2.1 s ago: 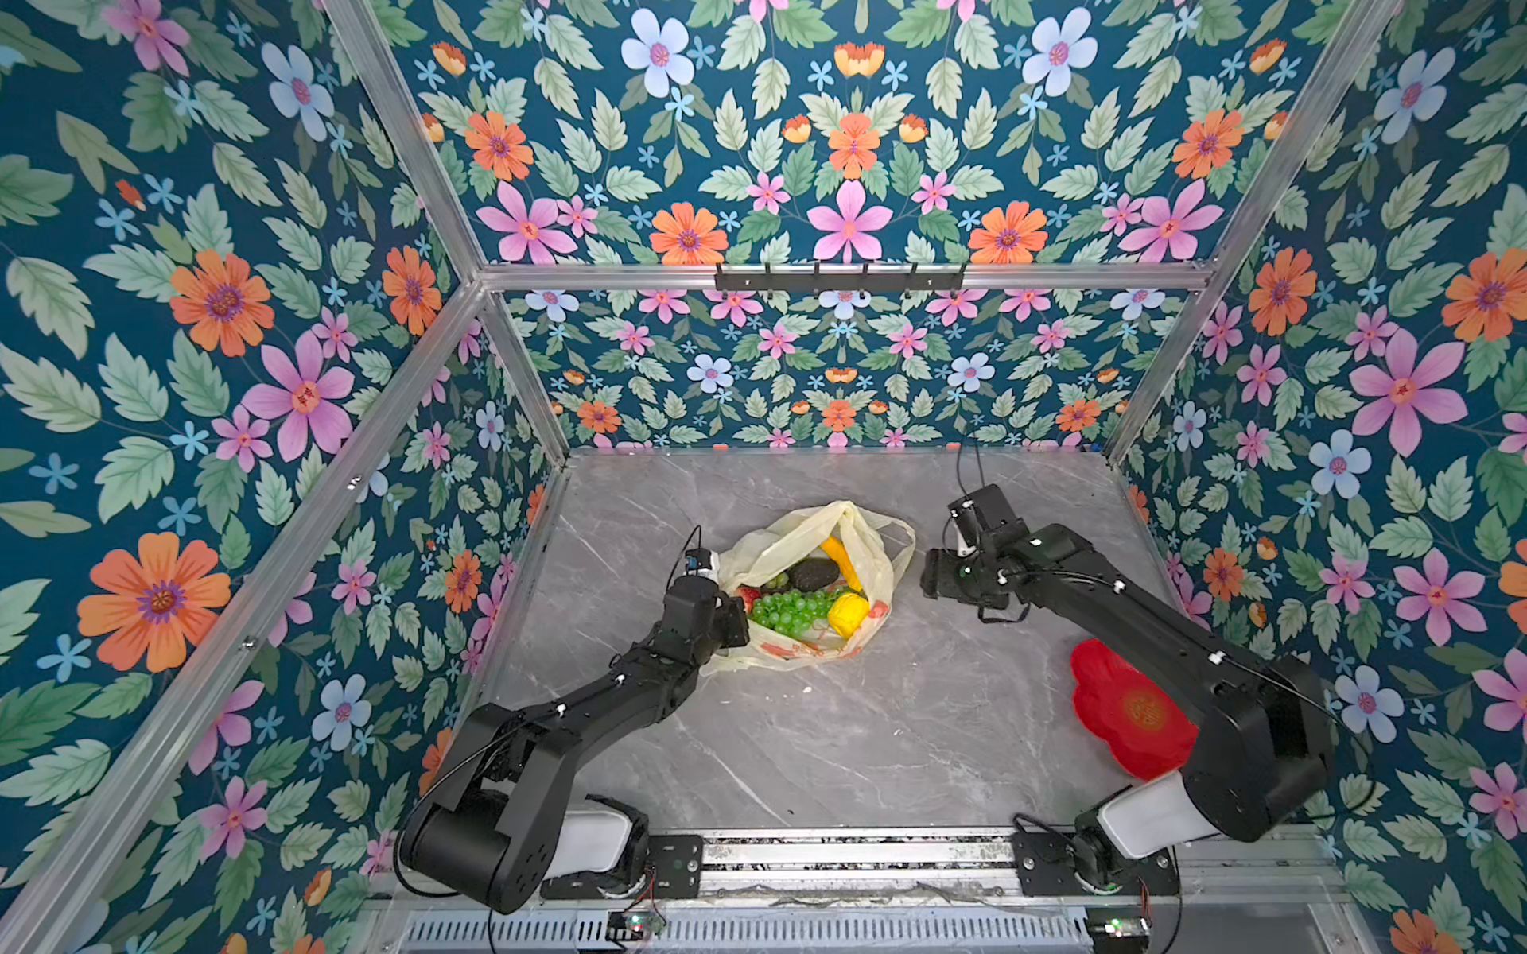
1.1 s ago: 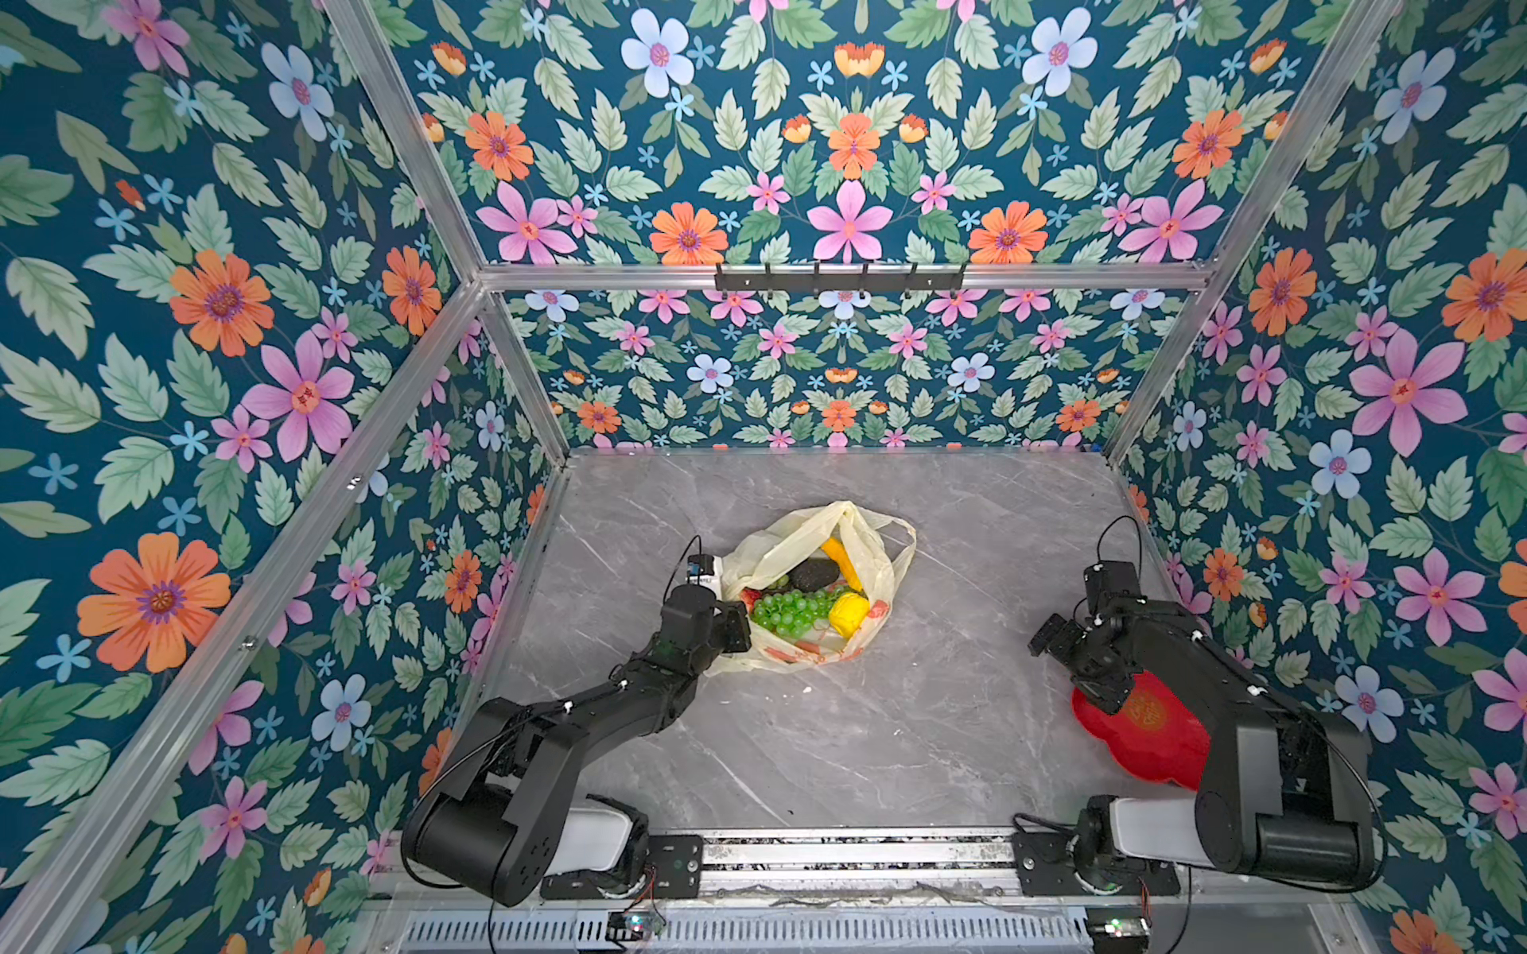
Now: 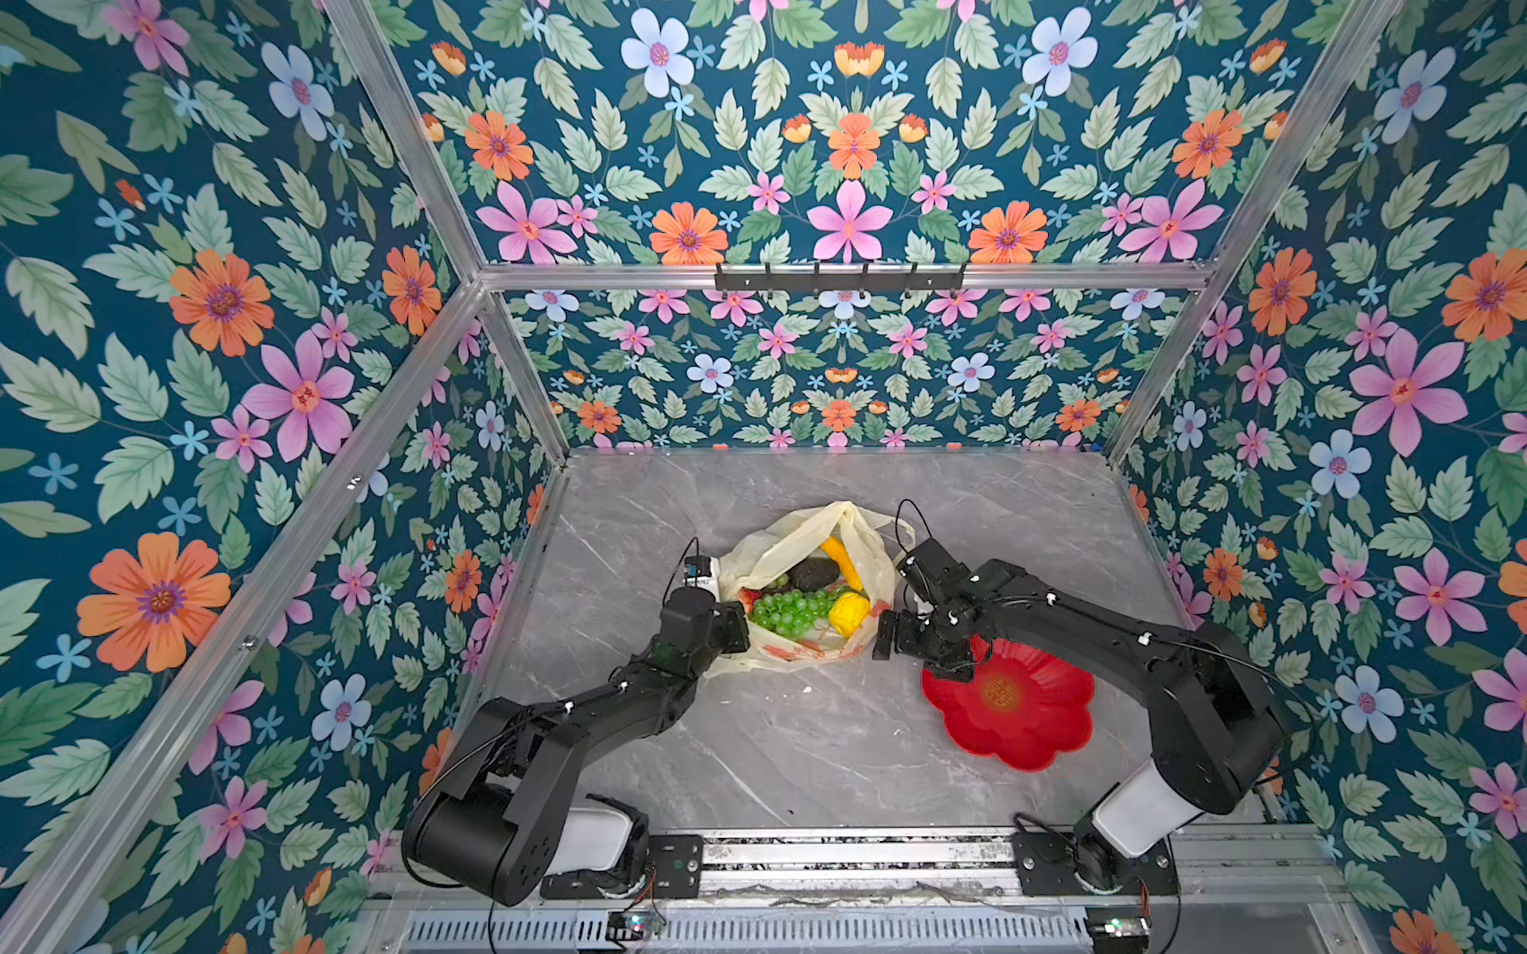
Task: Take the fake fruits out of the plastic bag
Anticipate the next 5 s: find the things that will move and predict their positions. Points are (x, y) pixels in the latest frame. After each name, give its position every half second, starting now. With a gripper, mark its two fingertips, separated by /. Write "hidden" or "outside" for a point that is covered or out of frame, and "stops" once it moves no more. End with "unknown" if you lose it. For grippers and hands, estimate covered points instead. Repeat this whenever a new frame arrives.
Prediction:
red flower-shaped bowl: (1007, 687) (1007, 687) (1007, 687) (987, 709) stops
robot's right gripper: (876, 655)/(932, 673) (952, 599)/(1011, 618) (1000, 592)/(1053, 620) (968, 622)/(1023, 644) (904, 570)/(957, 586) (825, 574)/(872, 589) (835, 600)/(881, 618) (836, 595)/(878, 613) (834, 584)/(876, 598) stops

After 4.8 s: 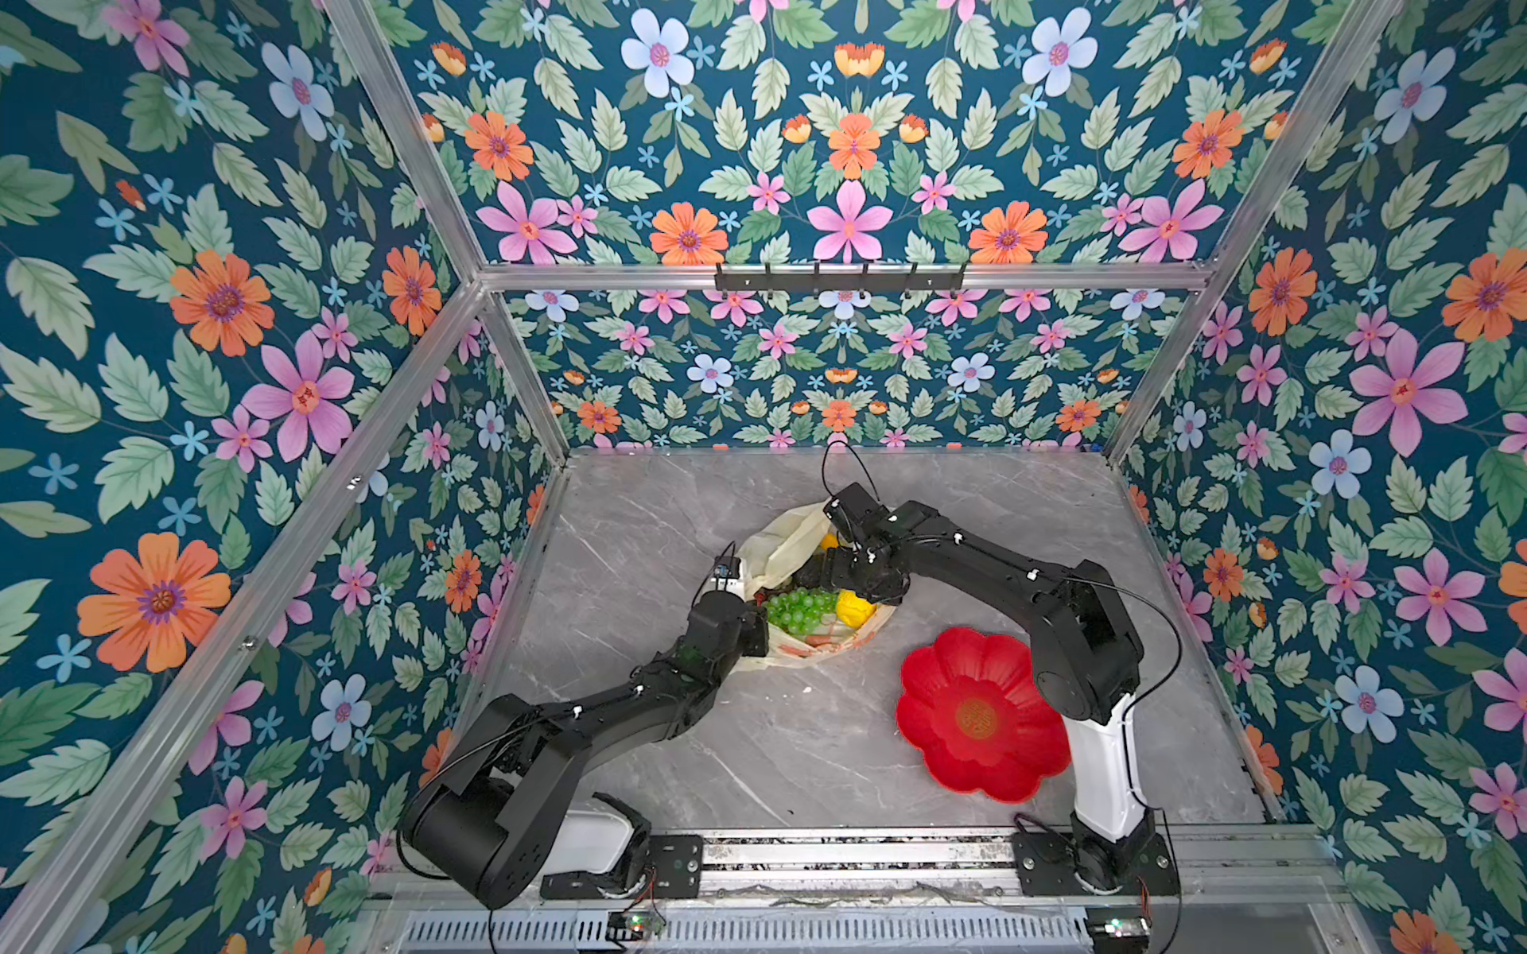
red flower-shaped bowl: (983, 713) (983, 713) (983, 713) (983, 713) (983, 713) (983, 713) (978, 702) (966, 681) (955, 671) stops
yellow lemon: (854, 606) (853, 609) (852, 611) hidden hidden hidden hidden (954, 630) (958, 633) hidden (959, 651)
robot's right gripper: (829, 585)/(874, 595) (830, 593)/(874, 601) (836, 598)/(870, 604) (832, 583)/(864, 588) (867, 614)/(899, 610) (934, 665)/(966, 663) (946, 659)/(976, 660) (941, 627)/(971, 630) (941, 626)/(977, 630) (944, 633)/(985, 637) (937, 603)/(995, 612)

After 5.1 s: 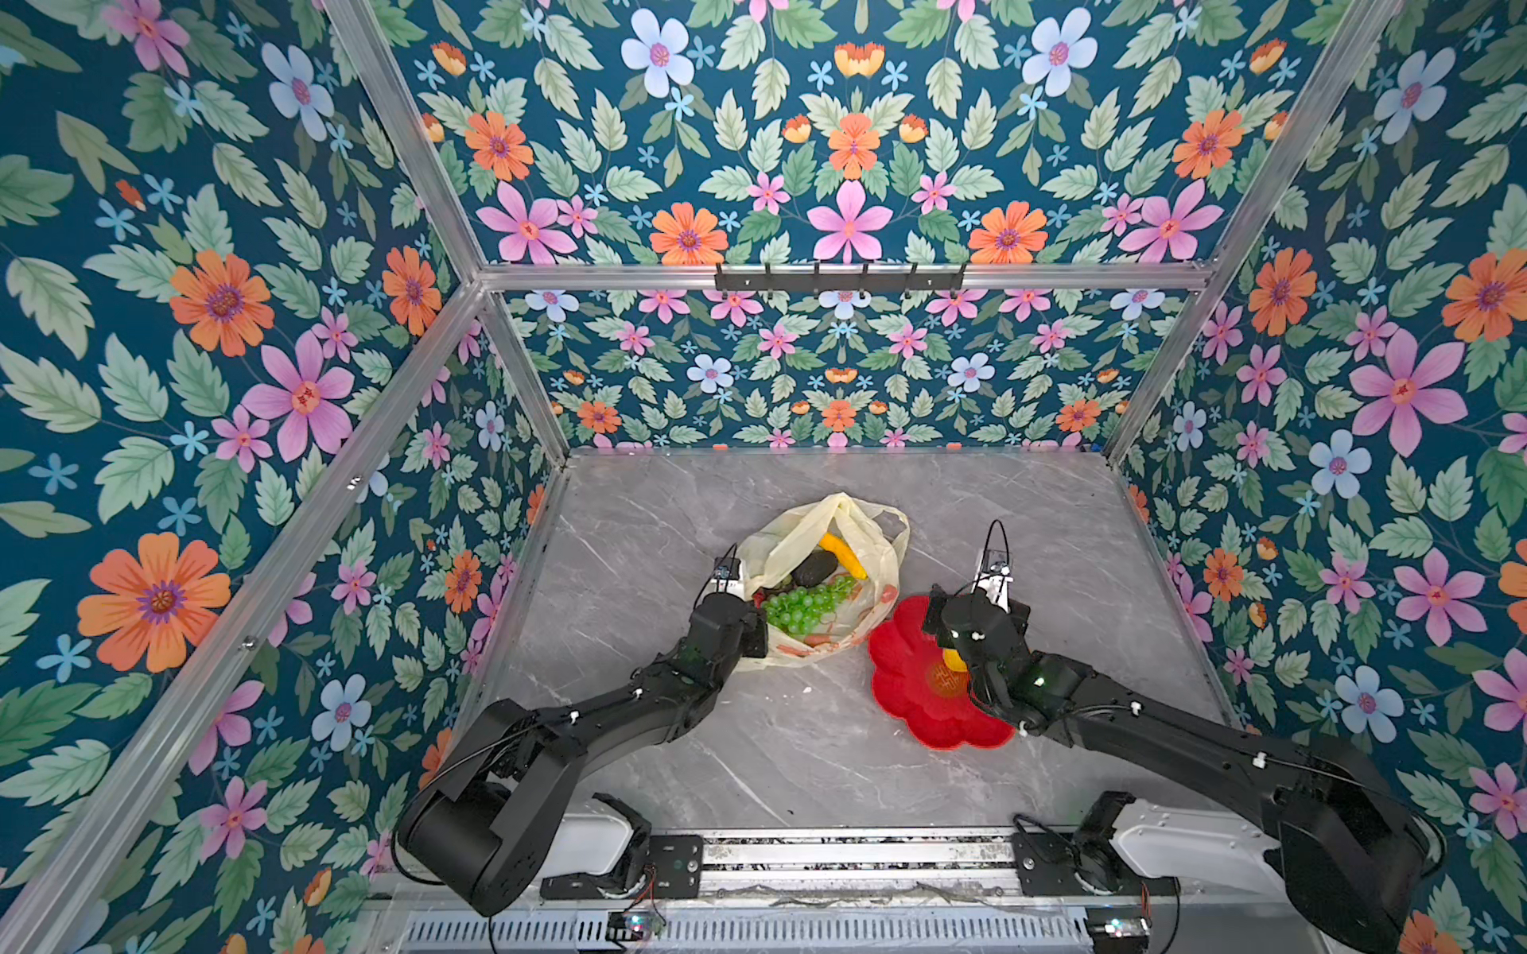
robot's right gripper: (934, 589)/(992, 598) (825, 564)/(875, 561) (790, 578)/(830, 572) (779, 561)/(811, 557) (768, 551)/(805, 544) (763, 558)/(801, 546) (768, 561)/(800, 551) (776, 559)/(807, 550) (801, 574)/(835, 566) (828, 592)/(864, 583) (909, 669)/(950, 651)

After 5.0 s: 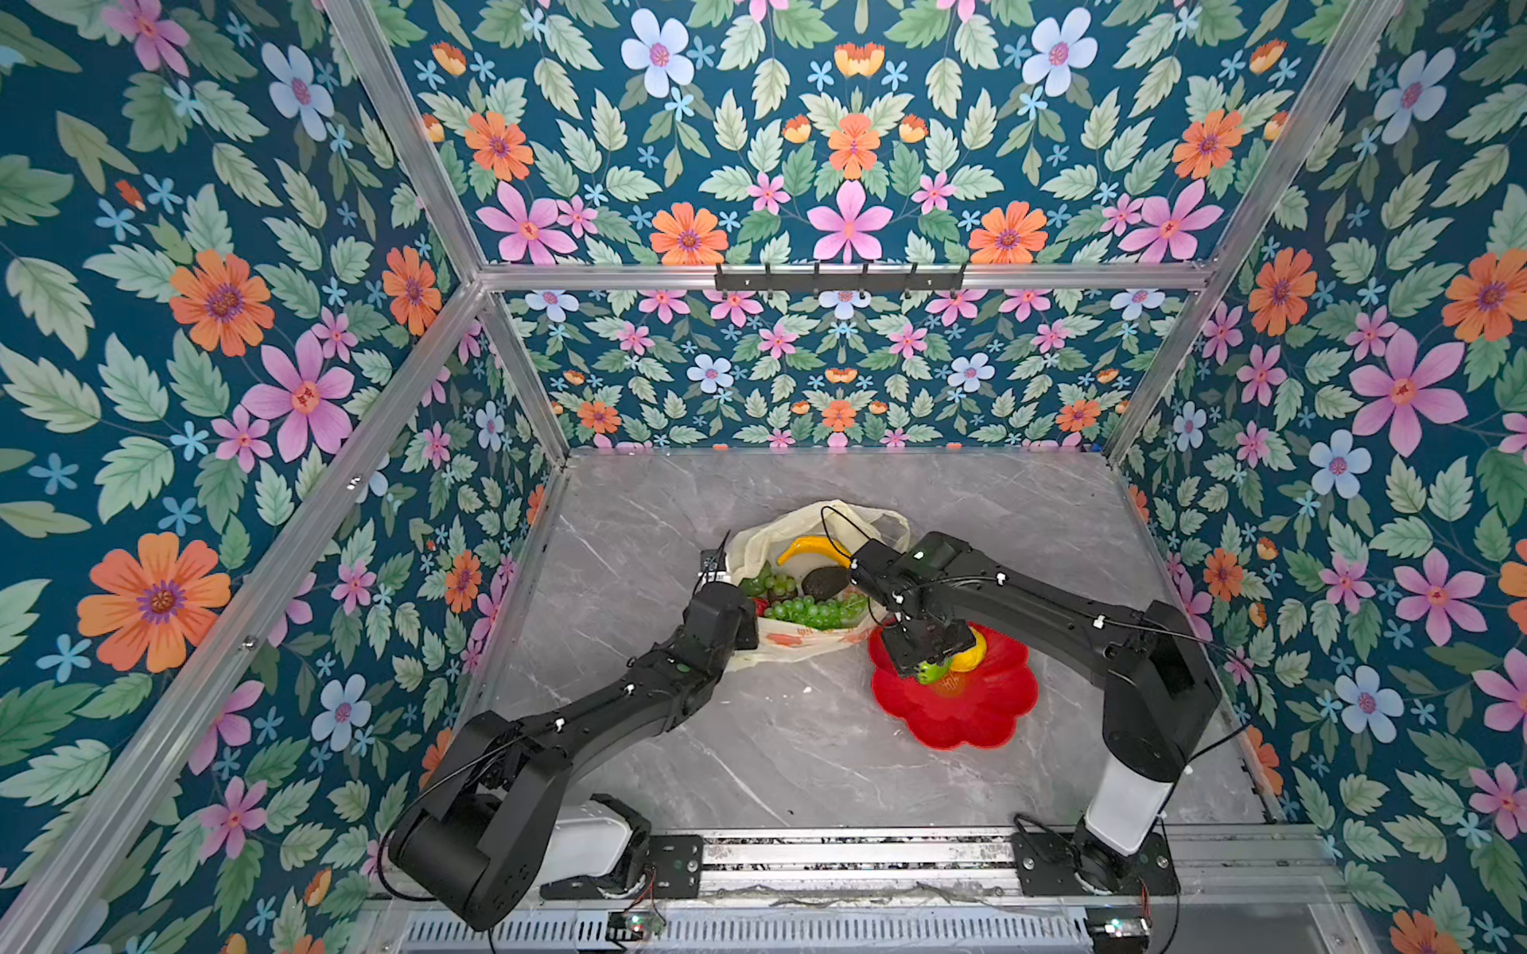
round green fruit: (931, 663) (977, 688) (990, 694) stops
robot's left gripper: (735, 601)/(735, 601) (732, 603)/(732, 603) (731, 603)/(731, 603) (730, 603)/(730, 603) (730, 604)/(730, 604) (729, 603)/(729, 603) (733, 604)/(733, 604) (755, 623)/(755, 623) (765, 628)/(765, 628) (781, 632)/(781, 632) (784, 632)/(784, 632)
robot's right gripper: (909, 669)/(950, 651) (961, 700)/(1001, 681) (975, 705)/(1013, 684) (985, 695)/(1021, 672) (980, 696)/(1016, 671) (966, 697)/(1009, 668) (932, 651)/(980, 631) (838, 583)/(882, 585) (822, 572)/(856, 590) stops

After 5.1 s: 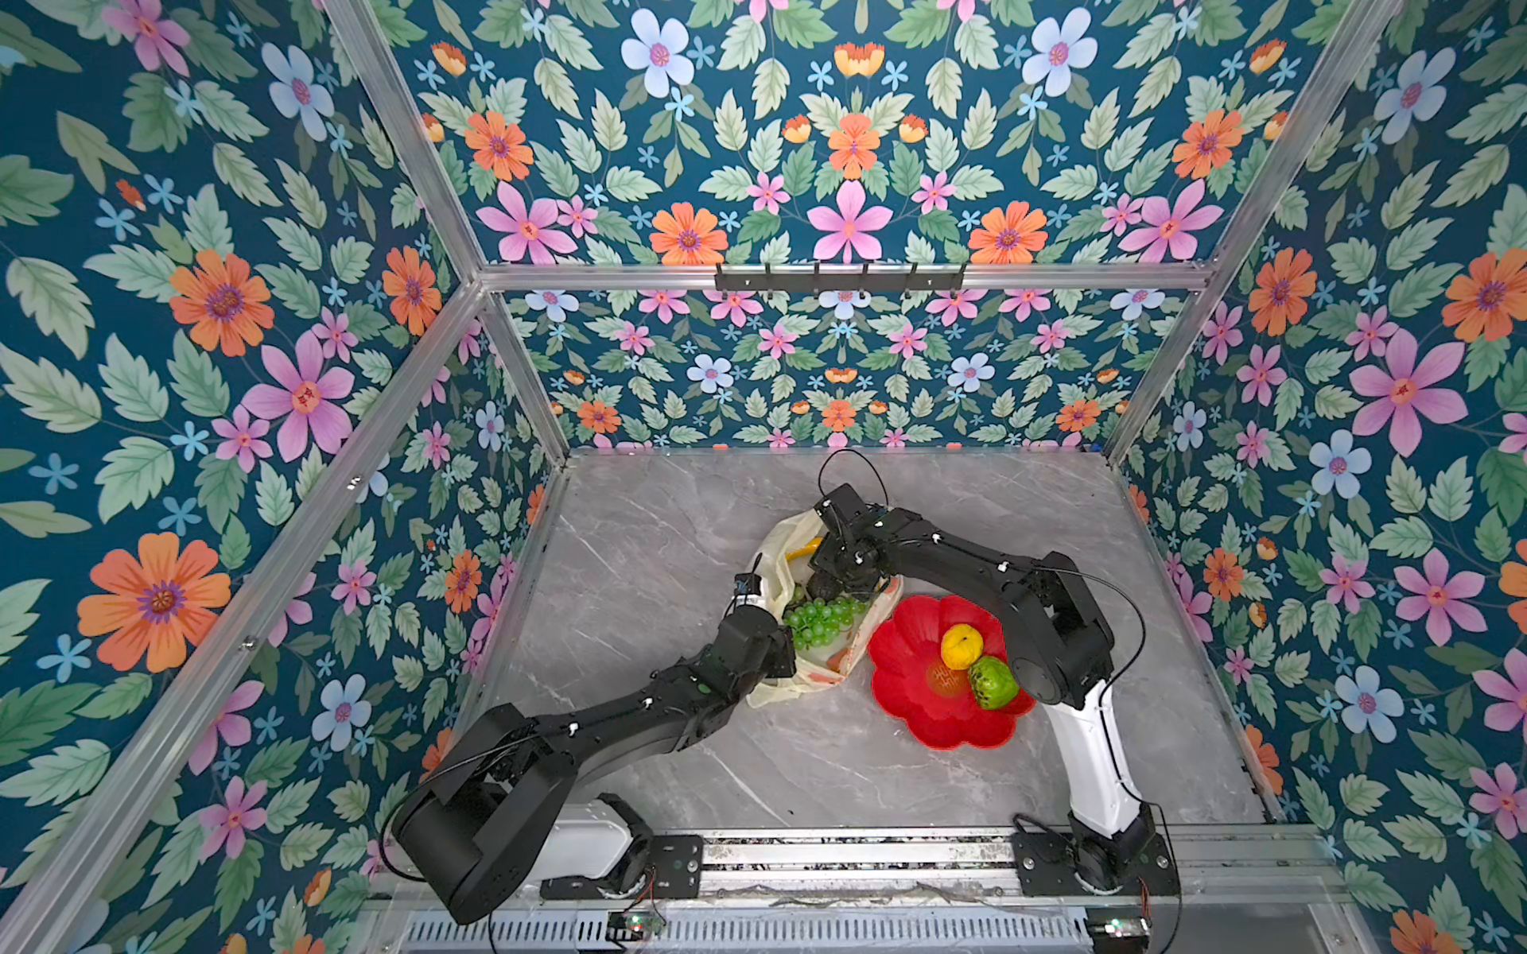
dark avocado: (825, 582) (825, 582) (823, 577) (825, 566) (874, 586) (916, 625) (911, 640) stops
robot's left gripper: (785, 632)/(785, 632) (784, 628)/(784, 628) (782, 628)/(782, 628) (781, 620)/(781, 620) (746, 604)/(746, 604) (739, 608)/(739, 608) stops
robot's right gripper: (819, 564)/(850, 584) (821, 568)/(843, 582) (817, 562)/(838, 574) (817, 553)/(839, 563) (856, 570)/(881, 574) (901, 621)/(927, 618) (899, 638)/(924, 629) (903, 648)/(926, 635) (905, 649)/(928, 636) (903, 649)/(935, 630) (896, 640)/(935, 620)

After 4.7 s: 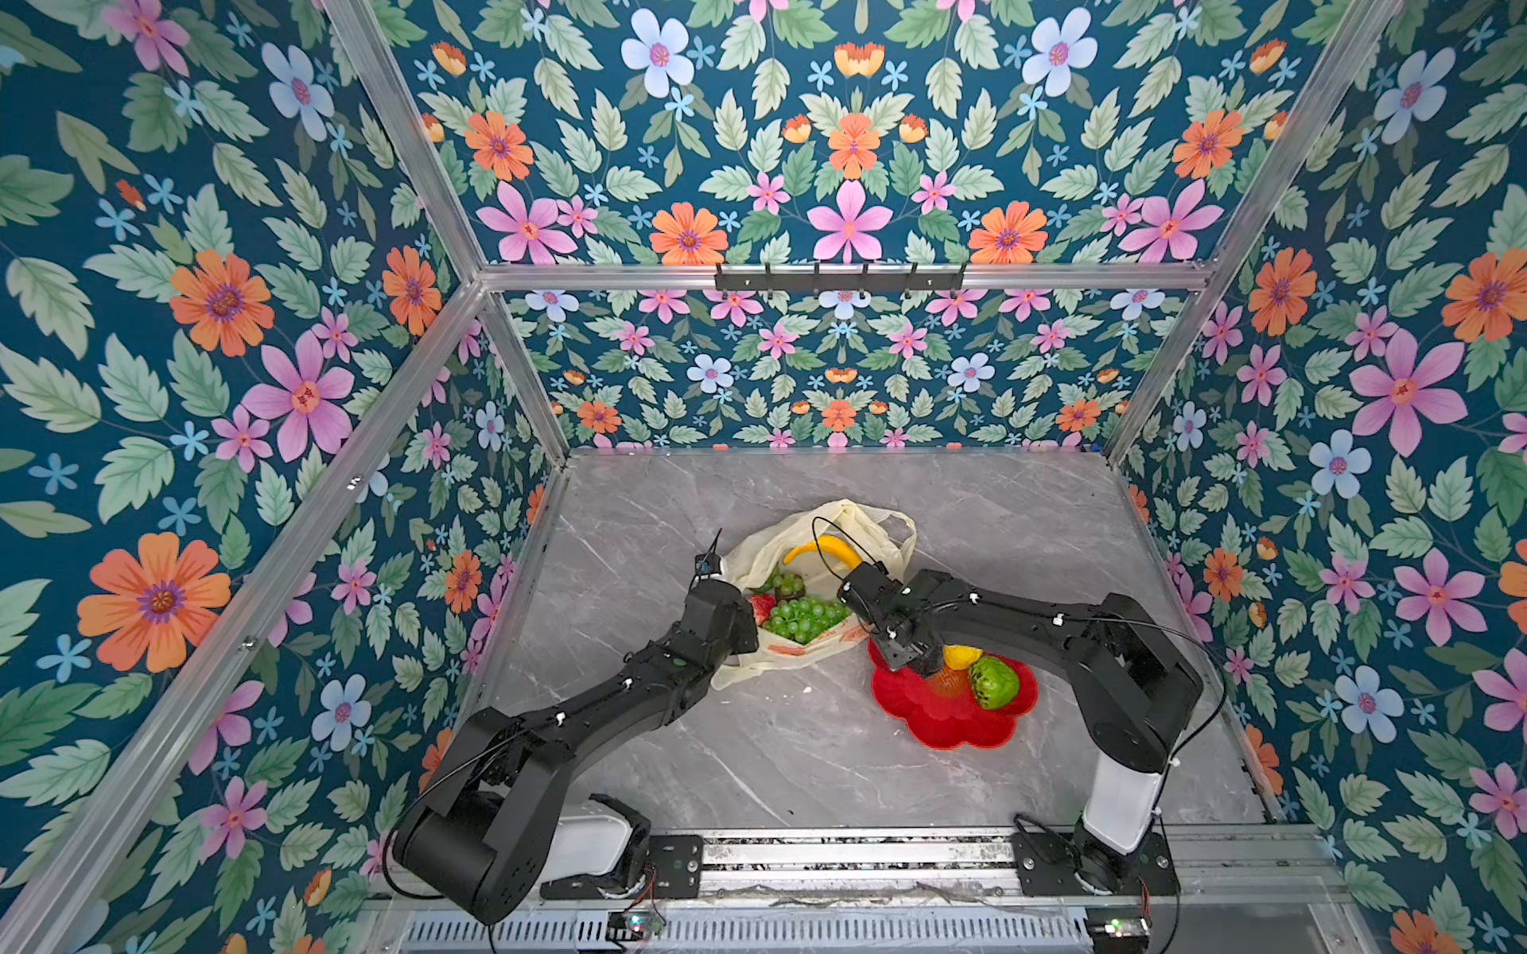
small brownish-green fruit: (787, 584) (787, 584) (787, 584) (787, 584) (787, 584) (789, 584) (790, 586) (790, 587) (790, 587) (793, 587) (823, 595)
robot's left gripper: (739, 611)/(739, 611) (730, 611)/(745, 609) (705, 605)/(748, 602) (725, 564)/(776, 574) (709, 565)/(722, 565) (729, 565)/(729, 565) (727, 571)/(727, 571) (728, 571)/(728, 571) (727, 572)/(727, 572) (726, 574)/(726, 574) (728, 592)/(728, 592)
robot's right gripper: (900, 647)/(935, 627) (894, 637)/(933, 618) (878, 622)/(919, 607) (853, 603)/(896, 598) (832, 603)/(873, 601) (785, 581)/(814, 581) (780, 572)/(794, 572) (783, 575)/(793, 574) (783, 575)/(786, 575) (790, 568)/(793, 568) (830, 574)/(833, 573)

